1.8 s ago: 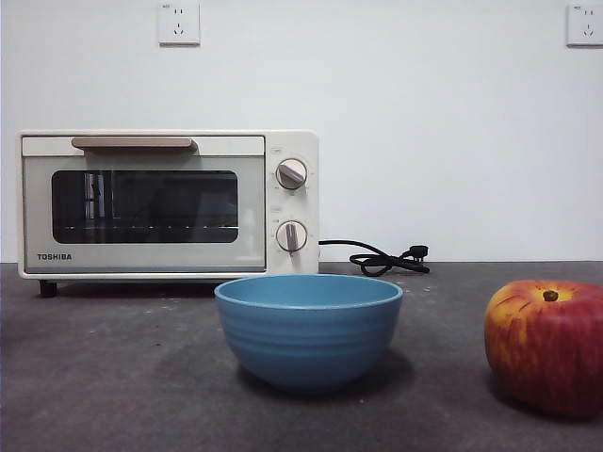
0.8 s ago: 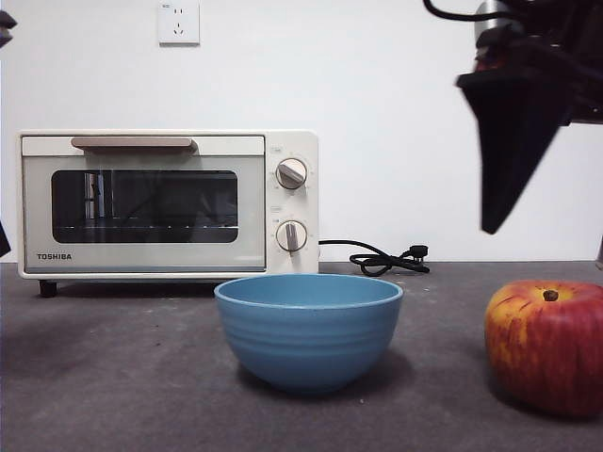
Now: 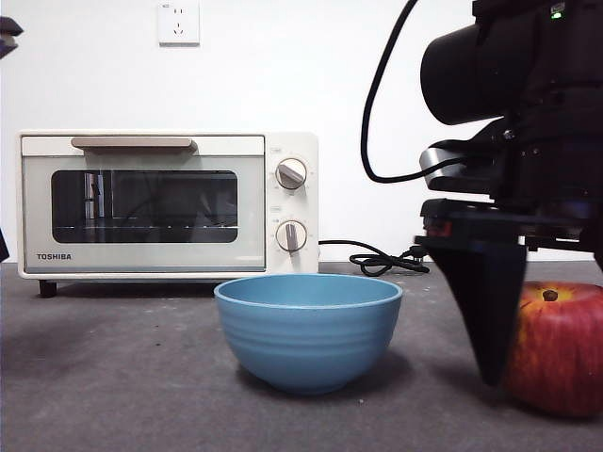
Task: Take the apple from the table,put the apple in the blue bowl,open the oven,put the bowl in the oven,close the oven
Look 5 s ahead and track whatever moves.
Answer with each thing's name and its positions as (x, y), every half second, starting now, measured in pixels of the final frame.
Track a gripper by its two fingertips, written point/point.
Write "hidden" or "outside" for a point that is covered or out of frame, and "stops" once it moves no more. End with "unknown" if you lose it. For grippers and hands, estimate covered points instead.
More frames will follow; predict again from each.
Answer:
red apple: (553, 348) (445, 191) (335, 213) (314, 271) (311, 305) (307, 313) stops
left gripper: (6, 258)/(9, 255) (7, 257)/(11, 254) (13, 254)/(17, 251) (13, 253)/(17, 250) (12, 252)/(16, 250) (25, 234)/(30, 230) (57, 146)/(63, 143) (99, 88)/(104, 84) (121, 126)/(126, 123) (124, 138)/(129, 135) (117, 143)/(122, 139)
right gripper: (493, 383)/(601, 388) (385, 212)/(488, 225) (276, 234)/(375, 244) (258, 292)/(359, 298) (248, 311)/(363, 321) (222, 225)/(345, 246) outside outside outside outside outside

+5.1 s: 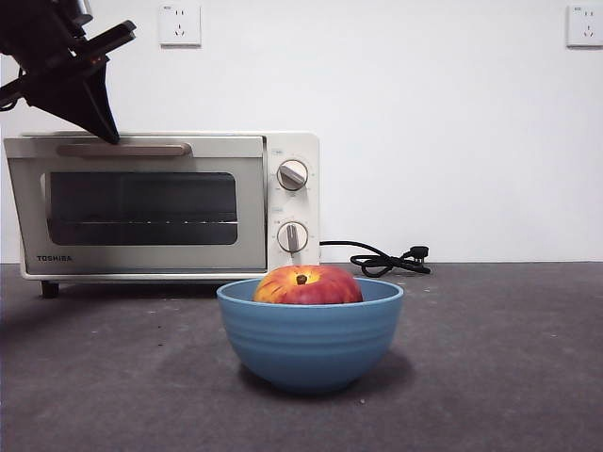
red apple: (306, 314) (306, 314) (306, 314) (306, 314) (306, 314) (306, 314) (306, 314) (306, 314) (308, 313) (297, 276) (229, 183)
blue bowl: (309, 332) (309, 332) (309, 332) (309, 332) (309, 332) (309, 332) (309, 332) (309, 332) (311, 332) (298, 294) (228, 195)
oven door with glass window: (138, 204) (134, 207) (124, 228) (118, 264) (118, 282) stops
left gripper: (114, 144)/(119, 140) (117, 153)/(122, 150) (87, 210)/(94, 206) (64, 267)/(70, 263) (75, 261)/(82, 257) (54, 212)/(61, 207) outside outside outside outside outside
right gripper: outside outside outside outside outside outside (379, 200)/(399, 202) (351, 273)/(399, 277) (376, 289)/(413, 293) (367, 272)/(377, 274) (295, 177)/(304, 181)

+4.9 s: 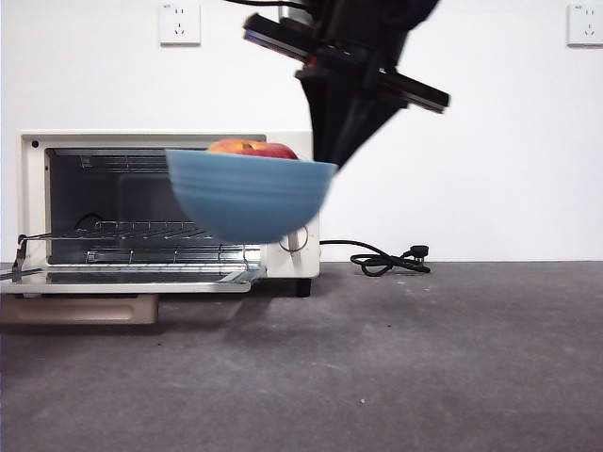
red apple: (251, 182) (177, 185) (171, 185) (198, 193) (200, 197) (200, 198) (200, 198) (200, 198) (200, 198) (200, 197) (203, 191)
blue bowl: (251, 195) (173, 196) (166, 192) (193, 199) (198, 206) (200, 207) (200, 207) (200, 207) (200, 207) (200, 207) (203, 200)
oven door with glass window: (118, 282) (118, 282) (118, 282) (118, 282) (118, 282) (118, 282) (118, 282) (118, 282) (118, 282) (118, 281) (120, 256)
right gripper: (320, 173)/(330, 177) (234, 185)/(241, 189) (220, 186)/(225, 193) (238, 197)/(245, 201) (236, 190)/(251, 199) (236, 188)/(260, 199) (256, 51)/(283, 60) outside outside outside outside

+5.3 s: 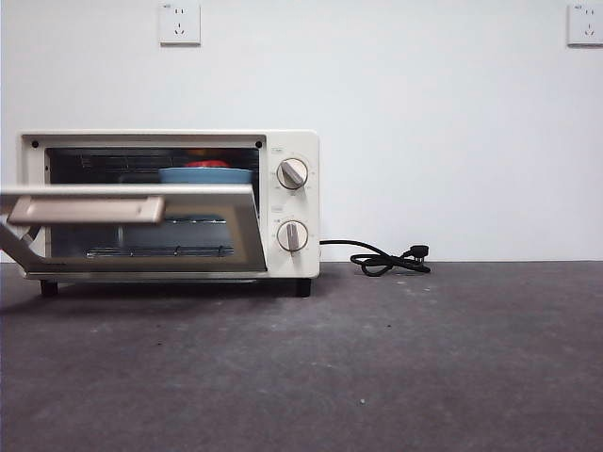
oven door with glass window: (123, 229) (137, 205) (144, 203) stops
left gripper: outside (19, 151)/(21, 148) (53, 105)/(57, 102) (75, 64)/(80, 61) (92, 8)/(98, 4) outside outside outside outside outside outside

